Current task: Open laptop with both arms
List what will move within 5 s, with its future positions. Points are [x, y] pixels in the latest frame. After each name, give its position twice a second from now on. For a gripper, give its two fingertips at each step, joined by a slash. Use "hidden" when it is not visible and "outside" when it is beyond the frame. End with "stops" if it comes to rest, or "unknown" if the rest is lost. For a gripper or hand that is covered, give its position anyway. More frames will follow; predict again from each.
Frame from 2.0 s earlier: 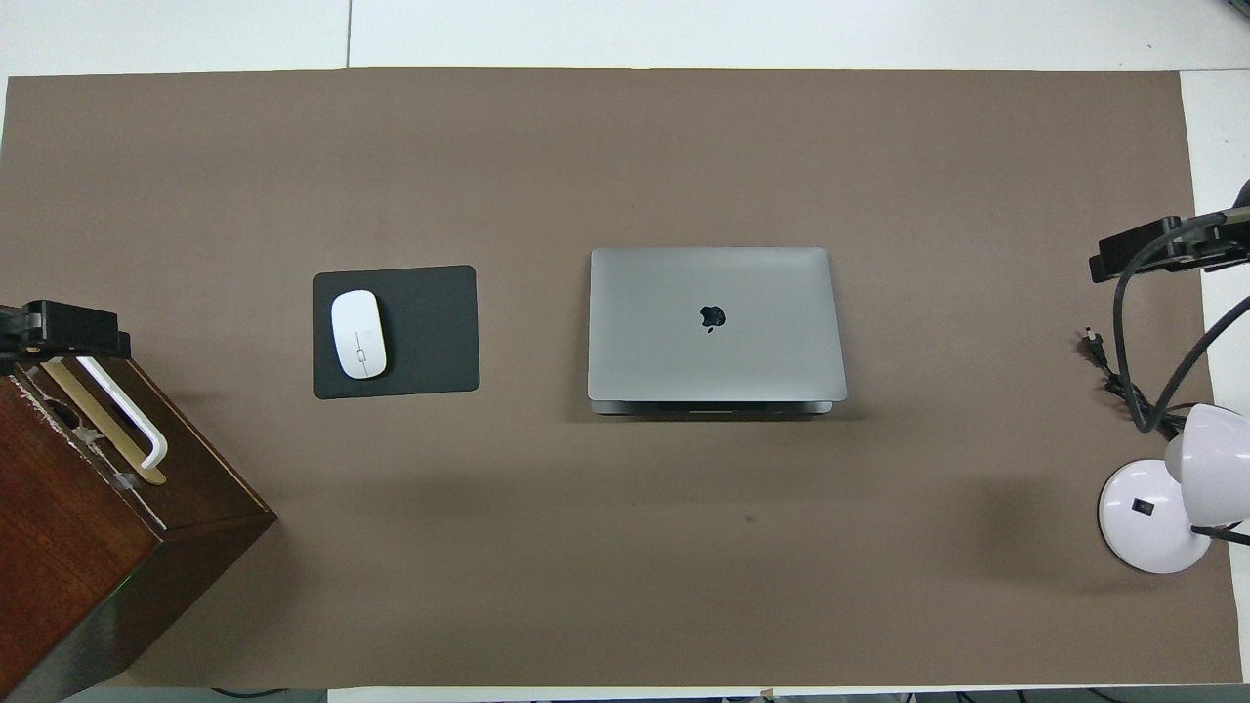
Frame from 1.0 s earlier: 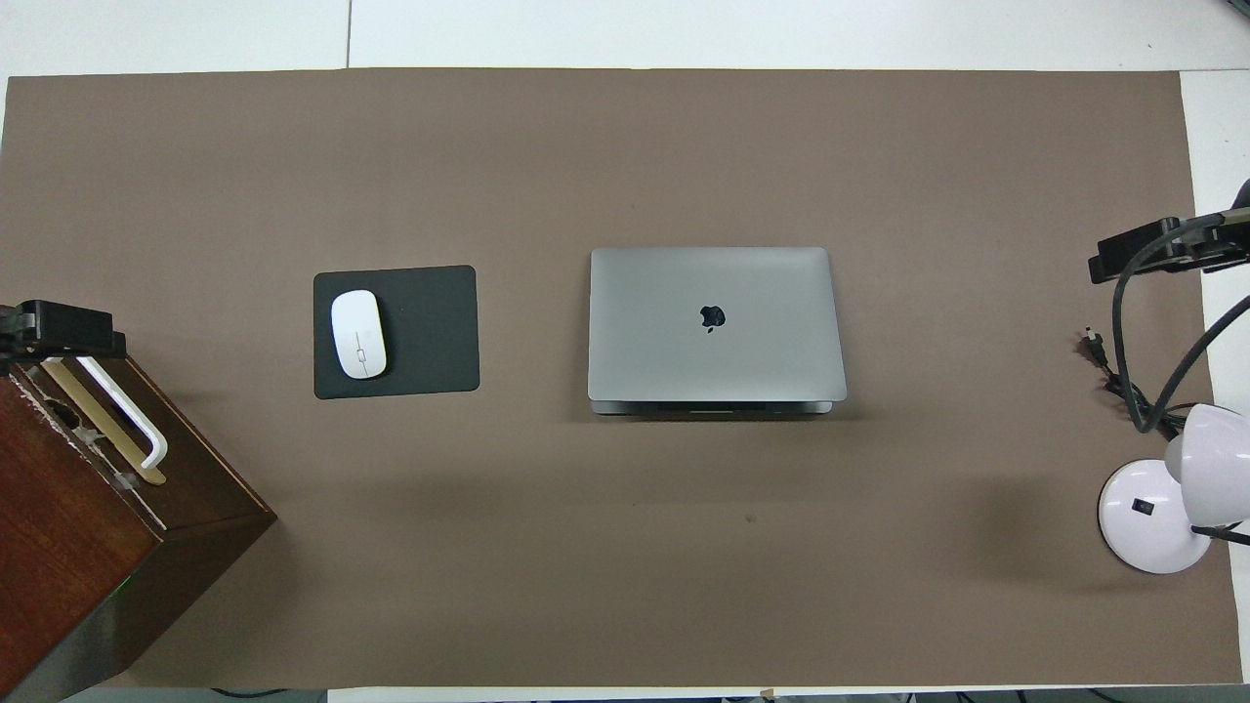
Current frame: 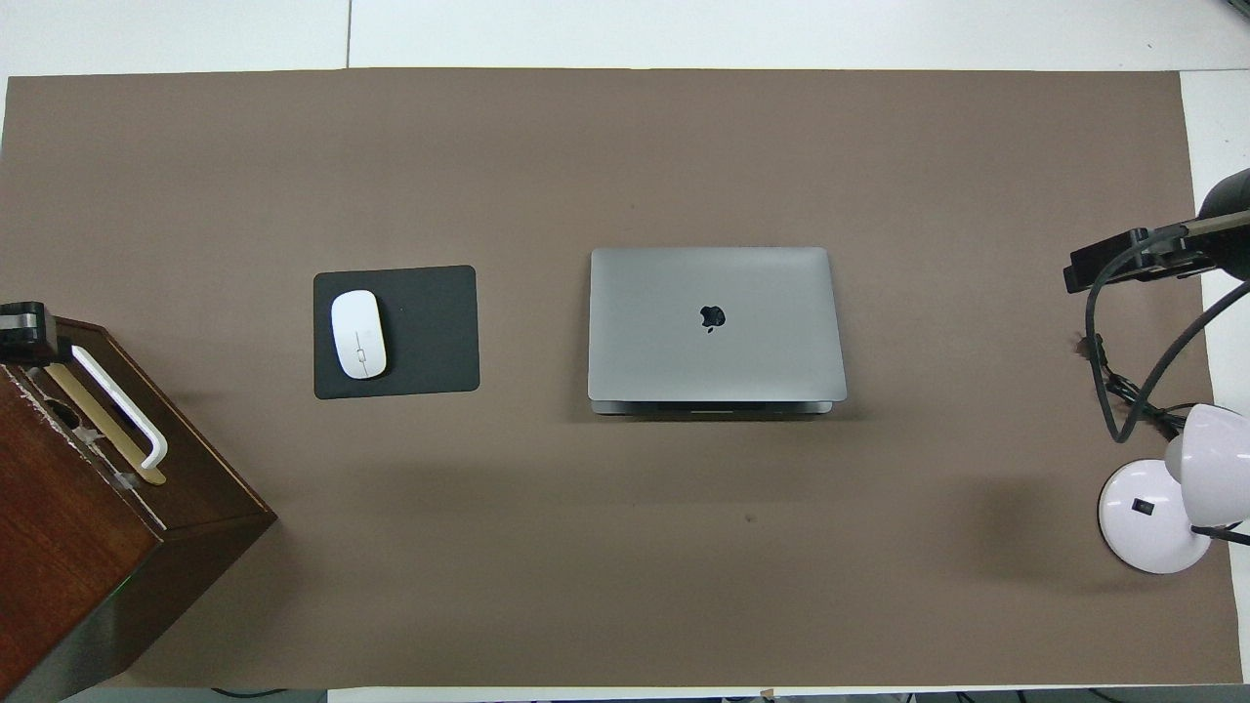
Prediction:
robot's left gripper: [65, 347]/[36, 353] [44, 301]/[43, 301] [145, 279]/[144, 279] [305, 330]/[304, 329] [404, 357]/[403, 357] [489, 397]/[488, 396] [544, 413]/[544, 413] [571, 424]/[571, 423] [592, 401]/[592, 401] [603, 392]/[603, 392] [606, 393]/[606, 393]
robot's right gripper: [1177, 266]/[1074, 279] [1091, 247]/[994, 275] [989, 265]/[906, 305] [911, 301]/[839, 351] [868, 344]/[808, 398] [845, 367]/[796, 424] [837, 379]/[791, 437] [829, 400]/[784, 457] [818, 399]/[773, 455] [817, 385]/[774, 443] [807, 378]/[766, 437]

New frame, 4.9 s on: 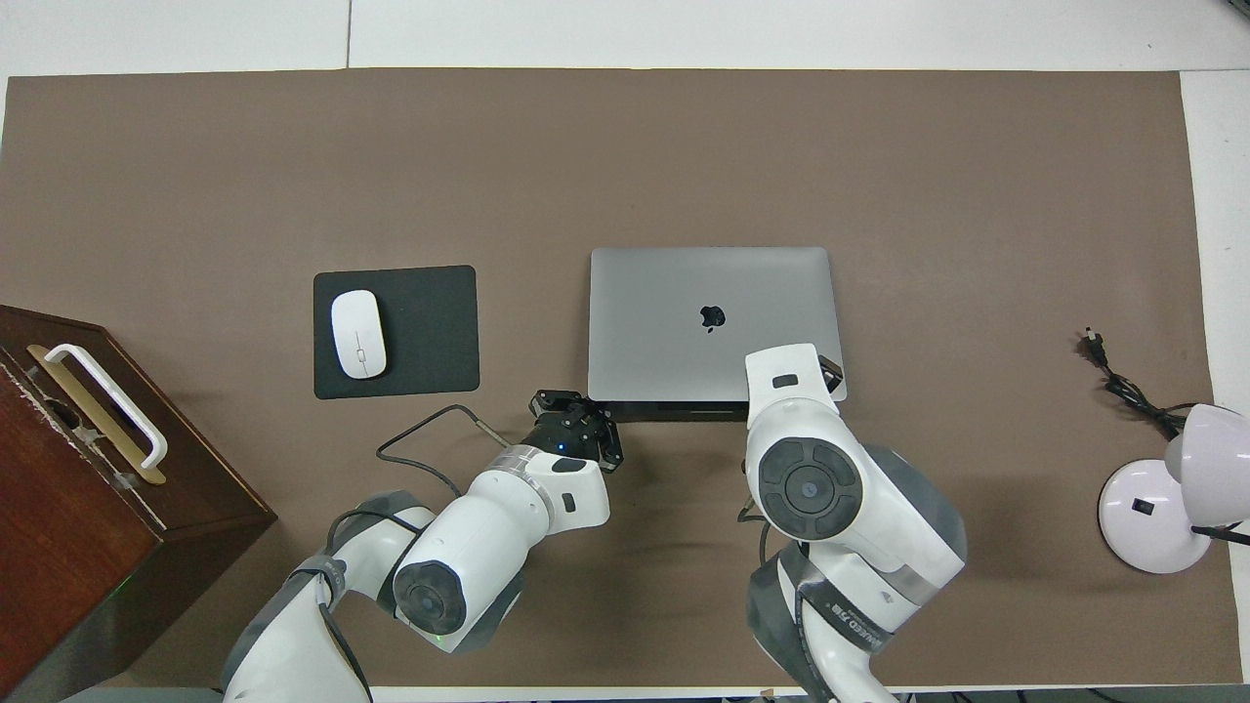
silver laptop: [715, 330] [715, 330] [715, 330] [715, 330] [715, 330] [715, 329] [715, 324] [716, 312] stops
robot's right gripper: [809, 379]/[767, 437] [802, 376]/[761, 434] [798, 358]/[756, 416] [799, 326]/[761, 387] [800, 295]/[759, 358] [826, 242]/[780, 308] [846, 195]/[794, 263] [873, 151]/[817, 220] [903, 132]/[839, 193] [920, 169]/[849, 224] [994, 225]/[907, 274]

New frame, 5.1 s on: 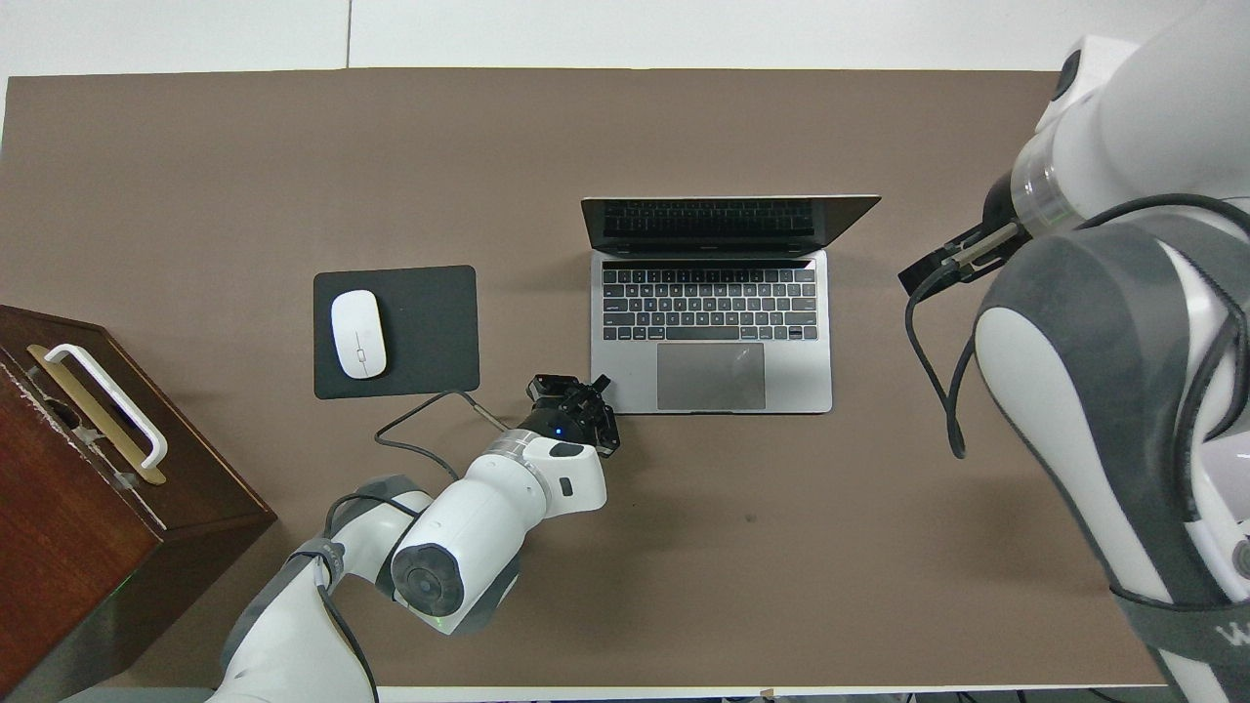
robot's left gripper: [604, 379]/[603, 379] [598, 357]/[598, 356] [570, 360]/[569, 359] [511, 355]/[510, 355] [389, 353]/[388, 352] [262, 360]/[199, 349] [200, 350]/[97, 345] [139, 342]/[34, 346] [123, 326]/[14, 329] [106, 296]/outside [131, 300]/[26, 303]
robot's right gripper: [1012, 238]/[922, 283] [1075, 273]/[984, 301] [1101, 283]/[1009, 306] [1126, 282]/[1032, 302] [1162, 309]/[1062, 329] [1147, 316]/[1048, 330] [1140, 316]/[1041, 331] stops

